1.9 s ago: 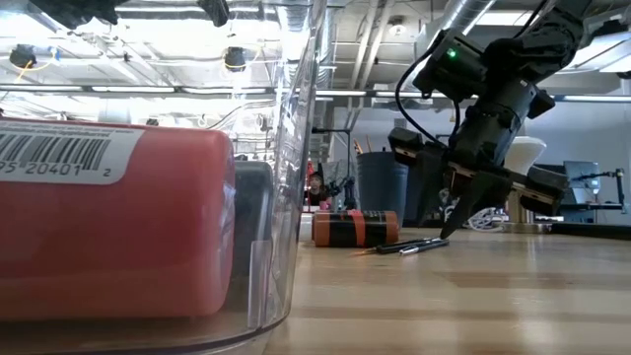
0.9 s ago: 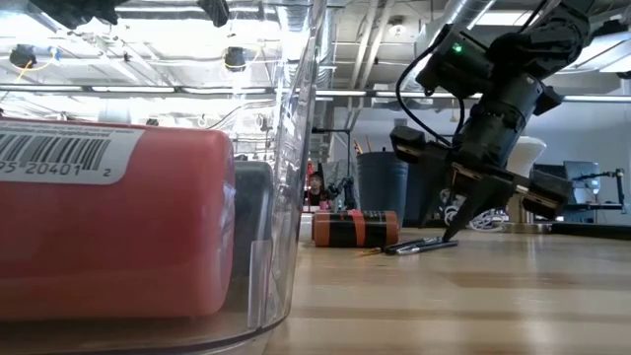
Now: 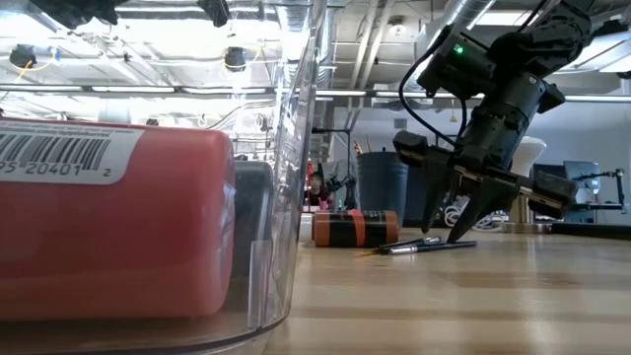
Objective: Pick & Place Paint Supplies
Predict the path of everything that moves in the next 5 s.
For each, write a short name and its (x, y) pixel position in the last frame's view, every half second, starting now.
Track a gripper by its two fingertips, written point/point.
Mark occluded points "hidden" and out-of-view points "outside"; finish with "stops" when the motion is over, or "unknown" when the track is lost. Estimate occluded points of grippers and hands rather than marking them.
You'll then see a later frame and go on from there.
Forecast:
thick black paintbrush with silver ferrule: (411, 245) (411, 245) (411, 245) (411, 245) (409, 245) (405, 246) (401, 246) (391, 251) (405, 250) (410, 250) (412, 250)
black paintbrush with silver ferrule: (432, 248) (432, 248) (432, 248) (432, 248) (432, 248) (437, 248) (460, 249) (449, 249) stops
robot's right gripper: (425, 234)/(445, 244) (426, 236)/(442, 244) (429, 238)/(442, 244) (430, 239)/(441, 244) (431, 239)/(442, 244) (412, 239)/(422, 243) (394, 245)/(406, 249) (408, 250)/(419, 254) (422, 250)/(428, 251) (429, 249)/(436, 252) (422, 245)/(441, 251)

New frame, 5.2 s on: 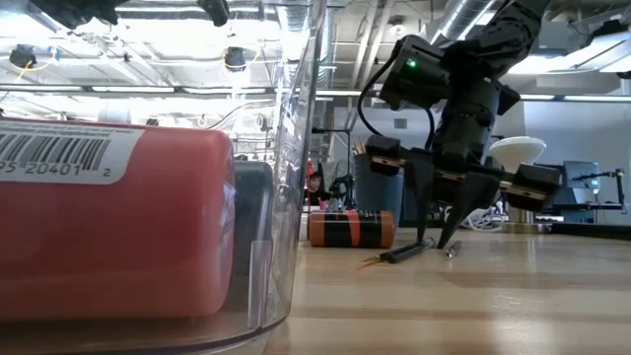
thick black paintbrush with silver ferrule: (413, 250) (415, 250) (423, 251) (429, 252) (434, 252) (436, 250) (432, 244) (427, 239) (410, 202) (390, 155) (385, 129)
robot's right gripper: (426, 247)/(443, 252) (429, 242)/(443, 246) (442, 240)/(456, 244) (442, 244)/(456, 247) (451, 249)/(461, 251) (455, 250)/(455, 250) (447, 236)/(447, 236) (441, 231)/(441, 231) (433, 208)/(433, 208) (412, 157)/(412, 157) (407, 125)/(408, 125)

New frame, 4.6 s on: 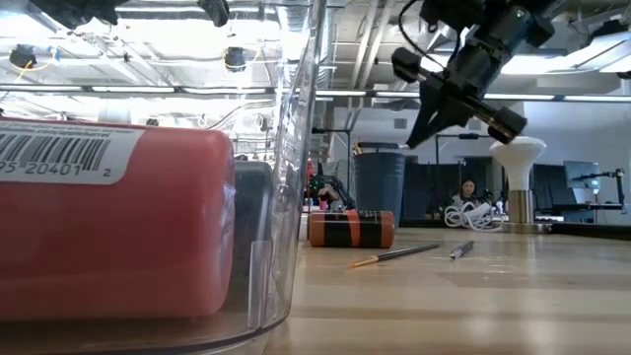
thick black paintbrush with silver ferrule: (385, 146) (385, 125) (391, 115) (398, 118) (401, 123) (392, 133) (380, 134) (383, 132) (379, 141) (373, 157) hidden
robot's right gripper: (409, 148)/(409, 148) (408, 122)/(408, 122) (414, 112)/(414, 112) (420, 110)/(420, 110) (422, 108)/(422, 108) (416, 110)/(416, 110) (393, 118)/(393, 118) (391, 100)/(391, 100) (383, 108)/(383, 108) (373, 130)/(374, 131) (369, 123)/(377, 128)

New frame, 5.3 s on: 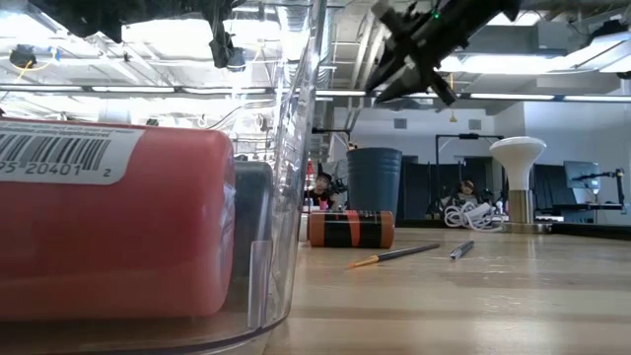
thin black paintbrush with gold ferrule: (393, 255) (393, 255) (393, 255) (393, 255) (393, 255) (393, 255) (431, 252) (483, 248) (535, 244) (531, 239) (525, 238)
black paintbrush with silver ferrule: (461, 250) (461, 250) (461, 250) (461, 250) (461, 250) (461, 250) (483, 248) (513, 246) (542, 243) (536, 238) (530, 236)
robot's right gripper: (365, 93)/(374, 102) (370, 40)/(376, 57) (416, 47)/(422, 69) (516, 134)/(544, 151) (370, 188)/(399, 210) (340, 221)/(362, 237) (374, 248)/(380, 252) (449, 261)/(450, 262) (475, 189)/(475, 189) (486, 143)/(486, 143) (512, 173)/(512, 173)

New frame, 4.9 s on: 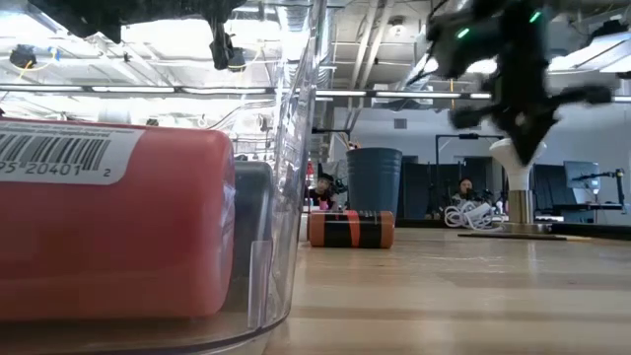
robot's left gripper: outside outside outside outside outside outside outside outside outside (278, 5)/(278, 5) (276, 10)/(276, 10)
robot's right gripper: (528, 161)/(528, 161) (524, 219)/(524, 219) (525, 235)/(525, 235) (533, 235)/(533, 235) (545, 238)/(545, 238) (541, 239)/(541, 239) (548, 241)/(548, 241) (532, 212)/(532, 212) (525, 148)/(525, 148) (518, 106)/(518, 106) (525, 98)/(525, 98)

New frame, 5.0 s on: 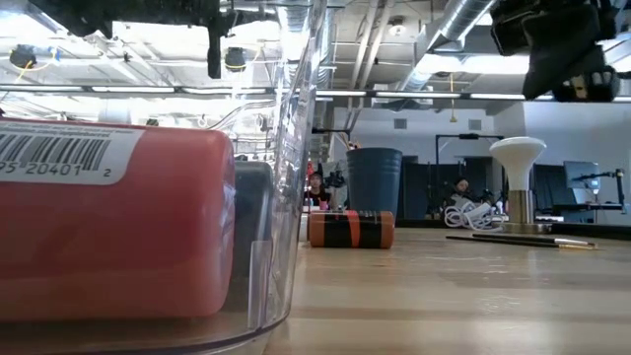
robot's left gripper: (276, 10)/(276, 10) (276, 6)/(276, 6) outside outside outside outside outside outside outside stops
robot's right gripper: (525, 98)/(525, 98) outside outside outside outside (376, 45)/(373, 67) (346, 80)/(344, 99) (347, 166)/(345, 176) (343, 191)/(343, 198) (338, 182)/(334, 195) (341, 202)/(338, 210)

